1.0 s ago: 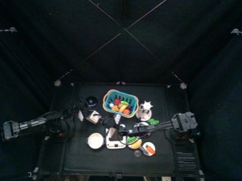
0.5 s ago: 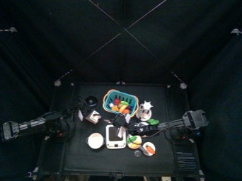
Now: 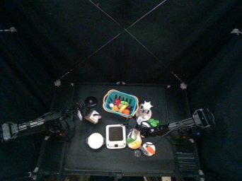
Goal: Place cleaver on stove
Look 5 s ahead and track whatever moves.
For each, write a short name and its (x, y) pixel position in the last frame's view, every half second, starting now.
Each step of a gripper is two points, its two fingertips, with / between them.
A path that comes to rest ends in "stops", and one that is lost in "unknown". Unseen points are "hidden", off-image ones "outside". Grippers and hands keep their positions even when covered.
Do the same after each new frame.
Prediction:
toy cleaver with white blade and black handle: (126, 125) (132, 125) (132, 127) (121, 130) (121, 131) (121, 131) (121, 131) (121, 131) (125, 131) (128, 131) (124, 131)
robot's right gripper: (125, 127)/(126, 123) (129, 125)/(131, 121) (129, 128)/(131, 123) (130, 129)/(133, 121) (120, 134)/(122, 126) (113, 134)/(115, 126) (113, 135)/(115, 127) (114, 131)/(115, 127) (119, 128)/(121, 124) (122, 129)/(123, 125) (116, 129)/(117, 124)

